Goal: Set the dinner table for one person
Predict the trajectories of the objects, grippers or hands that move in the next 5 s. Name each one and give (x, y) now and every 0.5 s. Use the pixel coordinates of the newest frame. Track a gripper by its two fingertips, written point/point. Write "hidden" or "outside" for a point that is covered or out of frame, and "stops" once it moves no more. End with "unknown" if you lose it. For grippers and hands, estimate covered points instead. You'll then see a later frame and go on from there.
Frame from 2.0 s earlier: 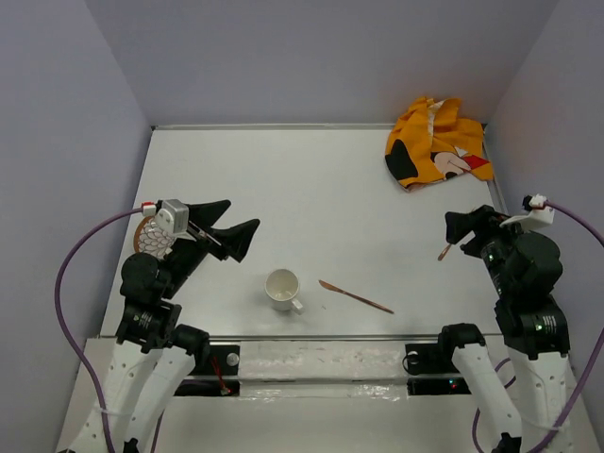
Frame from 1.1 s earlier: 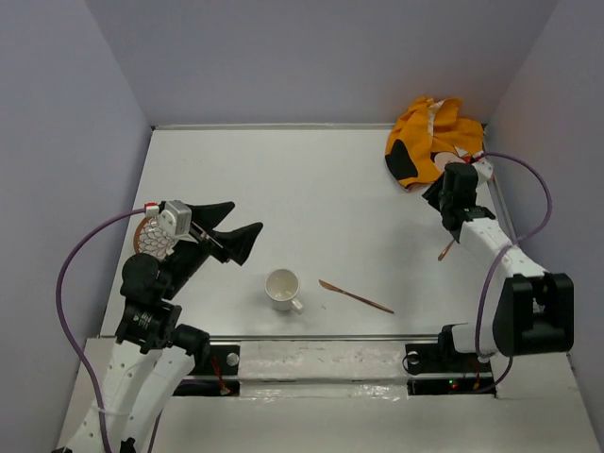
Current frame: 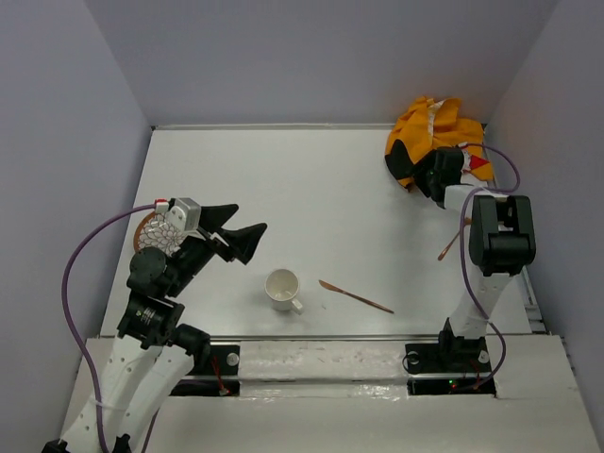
orange Mickey Mouse placemat: (436, 144) (426, 141) (357, 119) (338, 145) (334, 189) (332, 205) (332, 205) (334, 203) (336, 201) (306, 174) (300, 173)
robot's left gripper: (239, 205)/(266, 222) (239, 205)/(266, 222) (236, 204)/(264, 217) (227, 200)/(257, 207) (240, 207)/(269, 206) (244, 221)/(267, 216) (243, 216)/(264, 210) (249, 218)/(268, 213) (265, 200)/(266, 200) (251, 122)/(251, 122) (227, 128)/(253, 121)
robot's right gripper: (408, 170)/(417, 181) (397, 167)/(397, 167) (364, 44)/(364, 44) (398, 99)/(398, 99) (417, 154)/(418, 155) (418, 176)/(419, 177) (416, 182)/(417, 182) (413, 182)/(414, 182) (410, 182)/(411, 182) (389, 192)/(390, 192) (375, 210)/(382, 210)

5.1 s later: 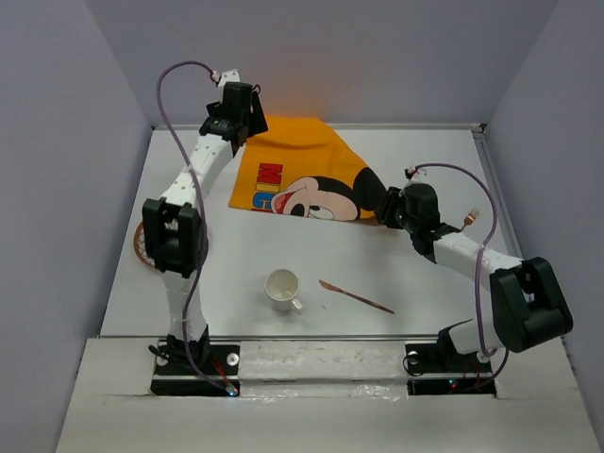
orange Mickey Mouse placemat: (300, 174) (300, 174) (300, 174) (301, 173) (303, 172) (303, 172) (299, 175) (296, 177) (297, 177) (312, 170) (330, 156)
robot's left gripper: (229, 132)/(255, 124) (229, 210)/(246, 200) (228, 214)/(242, 203) (232, 204)/(235, 202) (233, 199)/(233, 199) (232, 181)/(232, 181) (226, 177)/(226, 177) (228, 180)/(228, 180) (229, 180)/(229, 180) (218, 134)/(218, 134) (183, 80)/(183, 80)
robot's right gripper: (376, 209)/(384, 210) (377, 206)/(390, 208) (382, 208)/(395, 210) (388, 213)/(402, 217) (395, 213)/(410, 221) (378, 216)/(389, 228) (379, 214)/(387, 225) (389, 210)/(394, 221) (394, 221)/(394, 221) (426, 148)/(426, 148) (479, 89)/(479, 89)

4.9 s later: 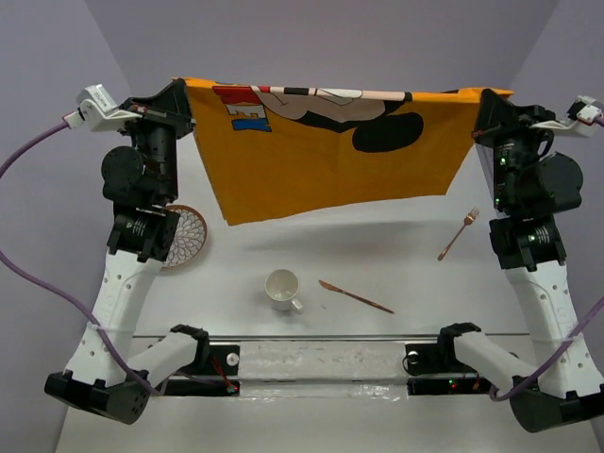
orange Mickey Mouse placemat: (332, 148) (323, 176) (322, 179) (322, 181) (322, 185) (322, 192) stops
robot's left gripper: (179, 79)/(179, 79) (208, 89)/(208, 89) (207, 72)/(207, 72) (230, 206)/(230, 206) (227, 224)/(227, 224) (225, 234)/(225, 234) (221, 237)/(229, 229) (198, 192)/(219, 179) (189, 189)/(221, 187) (191, 201)/(224, 199) (192, 201)/(225, 200)
robot's right gripper: (489, 87)/(489, 87) (437, 102)/(437, 102) (455, 65)/(455, 65) (408, 207)/(408, 207) (408, 222)/(408, 222) (407, 232)/(407, 232) (402, 235)/(412, 241) (383, 211)/(402, 218) (293, 259)/(316, 249) (292, 277)/(303, 271) (298, 265)/(298, 265)

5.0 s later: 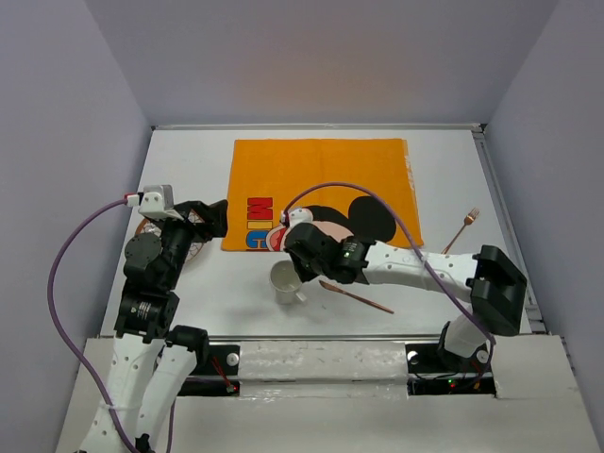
white mug: (287, 282) (312, 184) (322, 169) (356, 154) (391, 140) (391, 144) stops
robot's left gripper: (192, 201)/(225, 200) (196, 201)/(228, 201) (199, 202)/(231, 202) (199, 202)/(232, 202) (199, 202)/(232, 202) (201, 202)/(233, 202) (201, 202)/(233, 202) (196, 201)/(229, 200) (158, 210)/(192, 196) (152, 214)/(183, 197) (153, 214)/(185, 197)
robot's right gripper: (298, 265)/(298, 265) (334, 162)/(334, 162) (338, 157)/(338, 157) (345, 156)/(345, 156) (413, 128)/(413, 128) (408, 137)/(408, 137) (403, 137)/(410, 139) (382, 126)/(397, 130) (240, 223)/(252, 222) (200, 234)/(213, 233) (200, 239)/(200, 239)

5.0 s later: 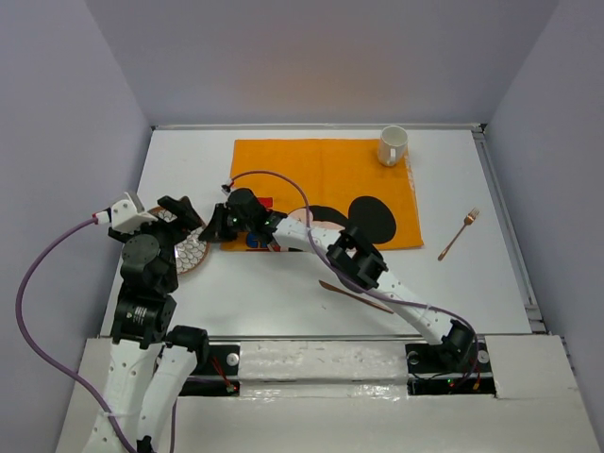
petal-patterned plate: (172, 241) (207, 220) (288, 165) (322, 188) (319, 193) stops
copper knife: (355, 296) (355, 296) (355, 296) (355, 296) (355, 296) (355, 296) (355, 296) (355, 296) (353, 297) (350, 297) (351, 264)
robot's left gripper: (153, 214)/(185, 197) (145, 214)/(177, 196) (149, 212)/(182, 197) (154, 211)/(187, 197) (157, 210)/(190, 196) (159, 209)/(192, 196) (162, 208)/(195, 197) (165, 208)/(199, 199) stops
robot's right gripper: (200, 240)/(200, 240) (211, 232)/(211, 232) (320, 176)/(320, 176) (346, 196)/(346, 196) (341, 205)/(341, 205) (342, 197)/(356, 206) (361, 269)/(381, 273) (354, 296)/(375, 295) (349, 311)/(363, 307) (353, 310)/(353, 310) (348, 281)/(348, 281)

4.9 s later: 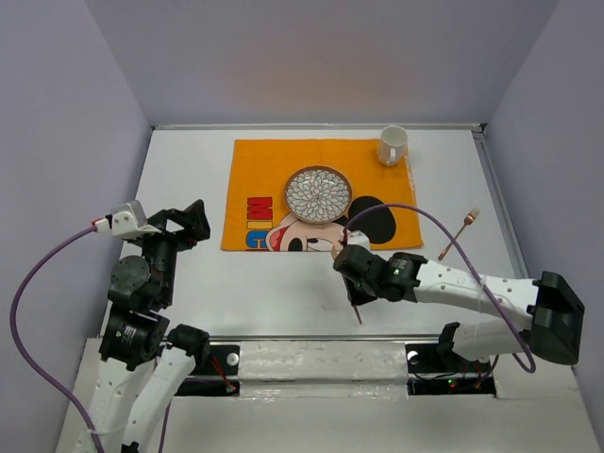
copper knife: (346, 284) (365, 210) (368, 186) (369, 188) (370, 192) stops
copper fork: (459, 233) (459, 233) (459, 233) (459, 233) (459, 233) (459, 233) (459, 233) (459, 233) (457, 227) (363, 189) (284, 186)
robot's left gripper: (167, 209)/(200, 199) (167, 208)/(201, 199) (168, 208)/(202, 200) (170, 208)/(204, 200) (171, 208)/(205, 199) (171, 208)/(205, 200) (170, 210)/(204, 203) (173, 211)/(207, 207) (175, 212)/(208, 208) (175, 211)/(209, 206) (180, 208)/(214, 203)
robot's right gripper: (351, 296)/(351, 296) (367, 223)/(367, 223) (371, 197)/(371, 197) (370, 201)/(370, 201) (372, 202)/(372, 202) (368, 200)/(378, 201) (443, 207)/(454, 214) (454, 236)/(464, 243) (459, 230)/(459, 230) (368, 180)/(368, 180) (275, 184)/(275, 184)

